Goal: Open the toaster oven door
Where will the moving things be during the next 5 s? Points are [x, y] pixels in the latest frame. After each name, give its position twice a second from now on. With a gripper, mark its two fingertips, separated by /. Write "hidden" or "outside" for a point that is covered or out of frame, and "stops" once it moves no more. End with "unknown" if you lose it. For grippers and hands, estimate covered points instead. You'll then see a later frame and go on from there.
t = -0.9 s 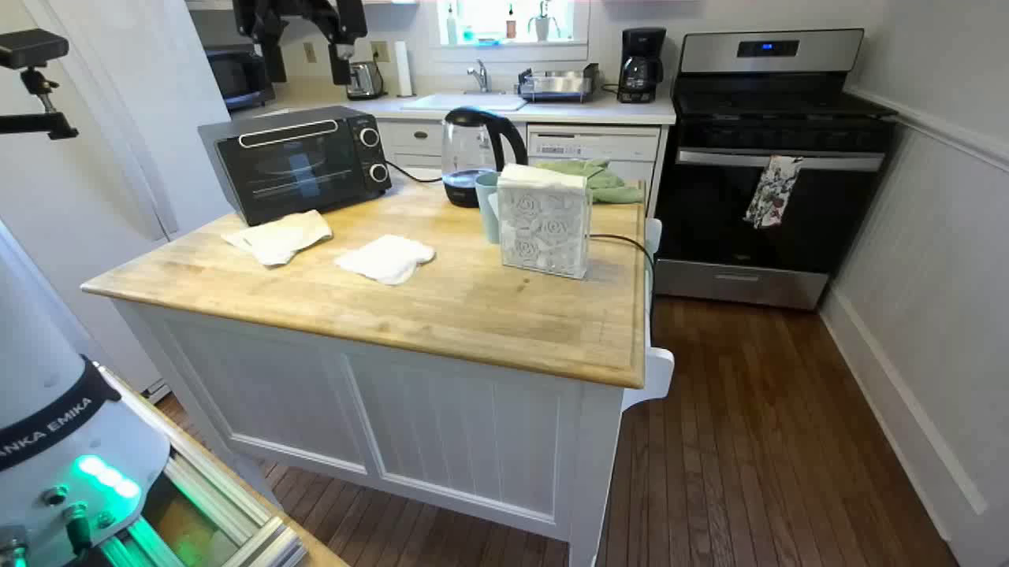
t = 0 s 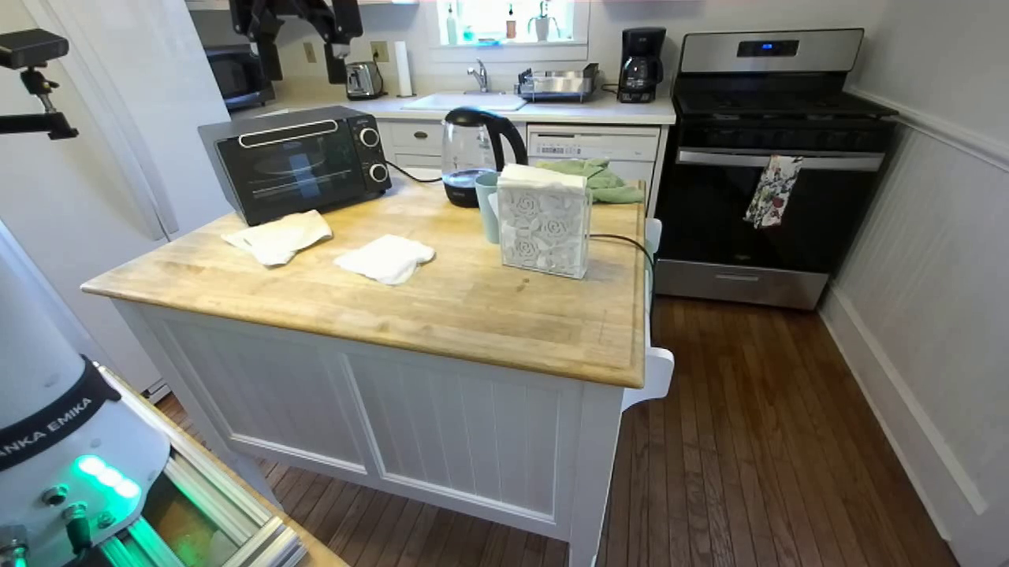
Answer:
gripper: [339, 83]/[281, 81] [258, 69]/[215, 59] [235, 97]/[208, 78] [254, 119]/[230, 100] [255, 117]/[231, 97] [272, 126]/[250, 105] [295, 138]/[274, 116] [306, 145]/[286, 123] [310, 151]/[291, 129] [323, 157]/[307, 134] [336, 173]/[324, 149]

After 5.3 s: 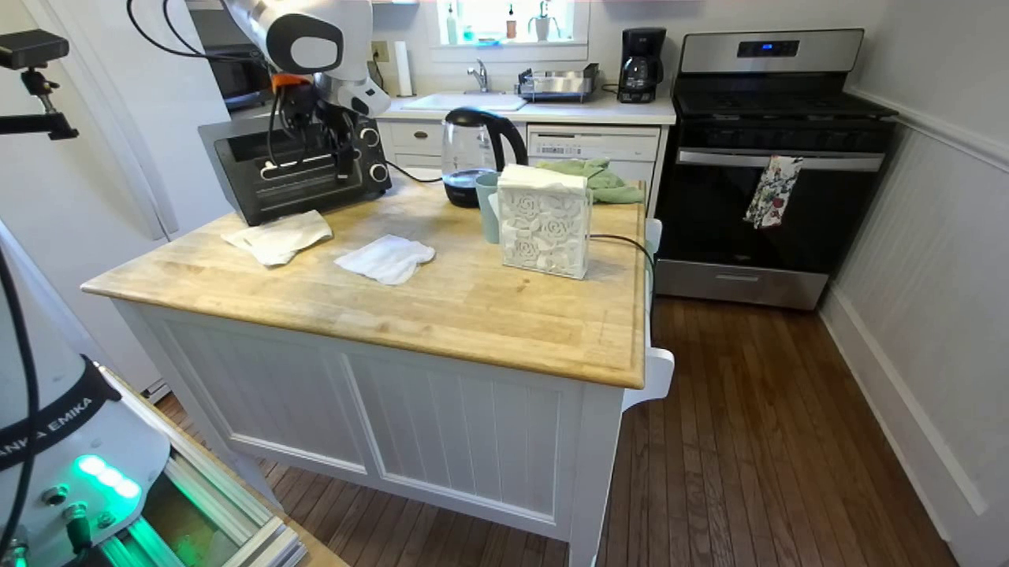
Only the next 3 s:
toaster oven door: [304, 183] [314, 200] [322, 215] stops
gripper: [341, 184]/[331, 159] [344, 205]/[336, 178] [349, 220]/[341, 192] [352, 221]/[343, 194] [353, 154]/[337, 128] [343, 101]/[319, 77] [304, 88]/[281, 76]

